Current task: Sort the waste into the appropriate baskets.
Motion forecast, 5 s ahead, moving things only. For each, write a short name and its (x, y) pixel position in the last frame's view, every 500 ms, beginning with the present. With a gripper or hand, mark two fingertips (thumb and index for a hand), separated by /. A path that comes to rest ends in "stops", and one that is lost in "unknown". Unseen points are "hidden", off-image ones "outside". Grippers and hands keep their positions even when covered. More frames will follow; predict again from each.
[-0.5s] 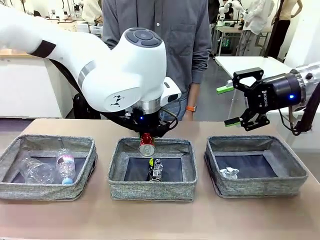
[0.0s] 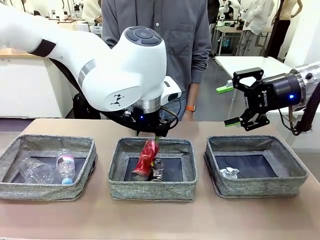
crushed red can: (146, 160) (143, 161) (140, 162) (138, 163) (135, 164) (132, 165) stops
crushed black and silver can: (155, 172) (158, 171) (161, 171) (163, 171) (166, 171) (168, 171) stops
human hand on the left: (127, 127)/(124, 136) (126, 127)/(122, 136) (124, 127)/(120, 136) (122, 128)/(119, 137) (120, 128)/(117, 137) (118, 128)/(115, 137) (122, 127)/(118, 136) (126, 127)/(123, 136) stops
human hand on the right: (182, 126)/(184, 135) (180, 126)/(182, 135) (178, 126)/(181, 135) (176, 126)/(179, 135) (175, 126)/(177, 135) (173, 126)/(175, 135) (177, 127)/(179, 136) (180, 127)/(183, 136) stops
robot's left gripper: (157, 138)/(139, 133) (160, 136)/(135, 129) (165, 108)/(140, 108) (165, 108)/(140, 108) (166, 102)/(140, 104) (169, 101)/(144, 105) (169, 101)/(144, 105) (172, 102)/(147, 106) (165, 97)/(143, 107) (113, 78)/(103, 103) (98, 82)/(92, 109)

